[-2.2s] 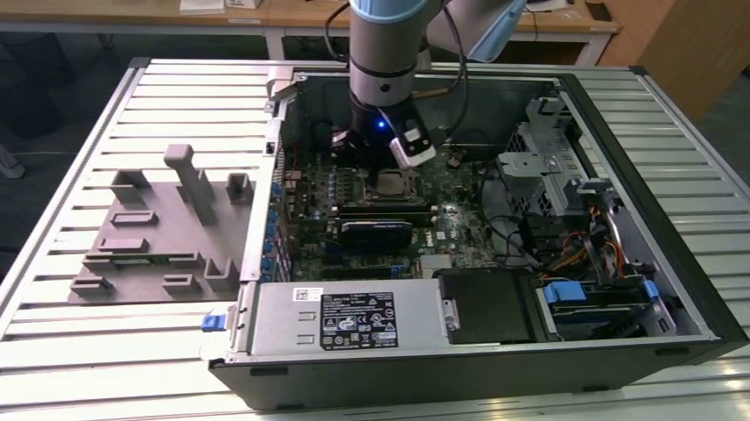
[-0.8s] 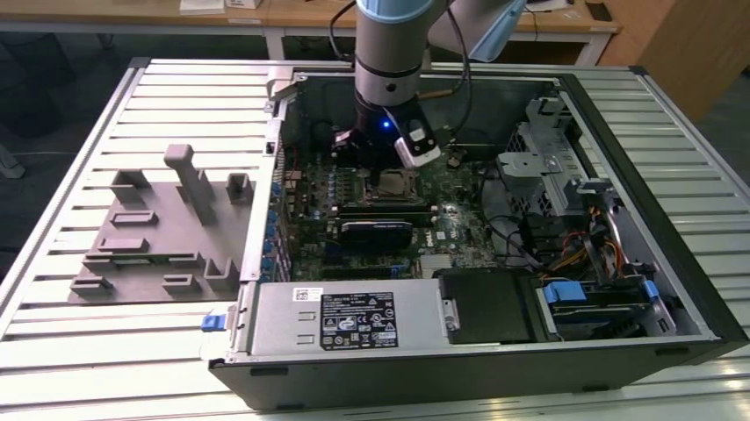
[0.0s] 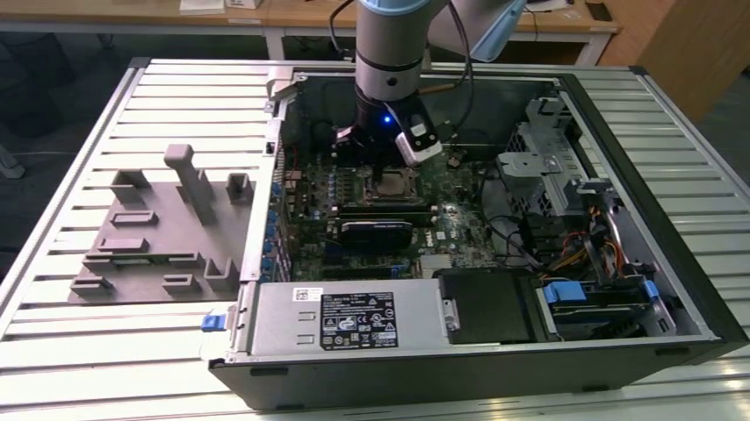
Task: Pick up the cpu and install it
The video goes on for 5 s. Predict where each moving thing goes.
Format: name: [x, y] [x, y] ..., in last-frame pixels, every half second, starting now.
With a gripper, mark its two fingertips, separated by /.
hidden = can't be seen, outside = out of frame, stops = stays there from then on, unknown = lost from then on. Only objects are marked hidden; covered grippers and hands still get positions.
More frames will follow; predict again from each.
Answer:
gripper: [377, 177]/[377, 177] [377, 176]/[377, 176] [377, 176]/[377, 176] [379, 177]/[379, 177] [379, 176]/[379, 176] [379, 175]/[379, 175] [380, 173]/[379, 173] [380, 172]/[379, 172] [383, 174]/[382, 174] [389, 174]/[389, 174] [393, 174]/[392, 174]

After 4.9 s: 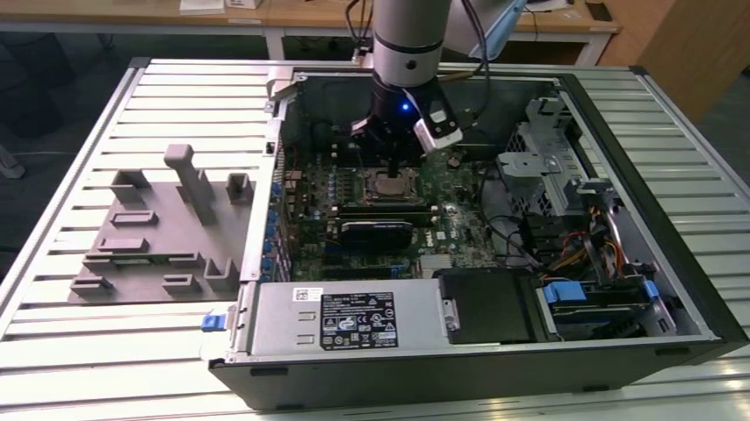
gripper: [393, 174]/[392, 174] [393, 171]/[393, 170] [394, 165]/[394, 165] [394, 164]/[394, 164] [394, 164]/[394, 164] [394, 164]/[393, 164] [389, 165]/[388, 165] [378, 165]/[378, 165] [368, 165]/[367, 165] [360, 165]/[359, 165] [353, 164]/[352, 164]

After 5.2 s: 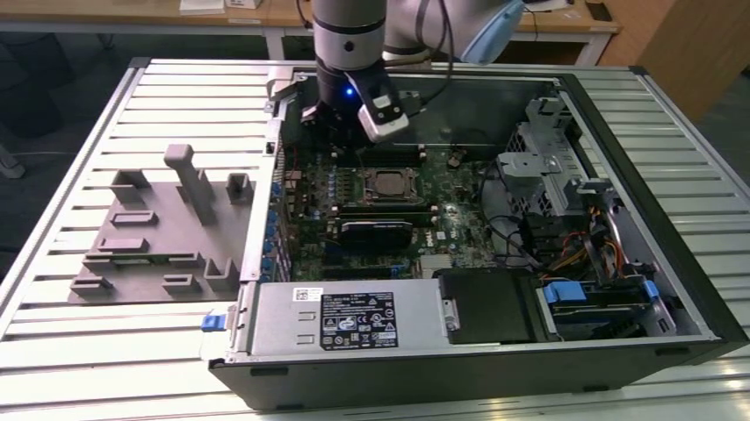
metal CPU socket lever: [360, 158] [360, 158] [360, 158] [360, 158] [360, 158] [361, 158] [369, 157] [378, 158] [382, 158] stops
gripper: [351, 163]/[351, 163] [347, 158]/[347, 158] [346, 151]/[346, 151] [346, 147]/[345, 147] [346, 145]/[345, 145] [347, 145]/[347, 145] [355, 145]/[354, 145] [365, 145]/[364, 145] stops

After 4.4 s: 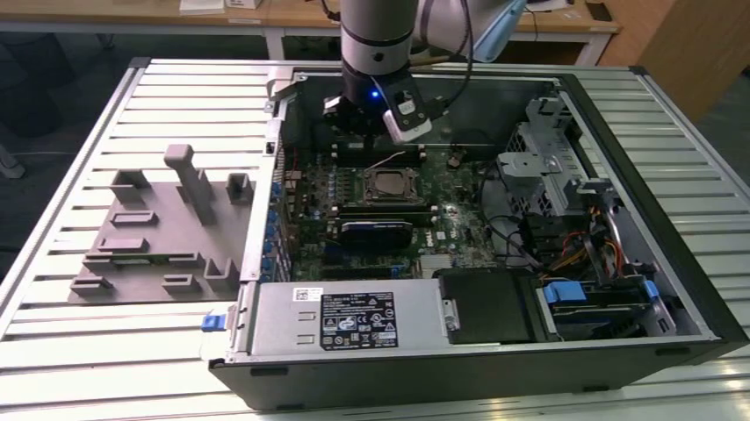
gripper: [369, 146]/[369, 146] [370, 147]/[369, 147] [371, 149]/[371, 149] [375, 151]/[374, 151] [381, 152]/[381, 152] [388, 153]/[388, 153] [391, 153]/[390, 153] [391, 153]/[391, 153] stops

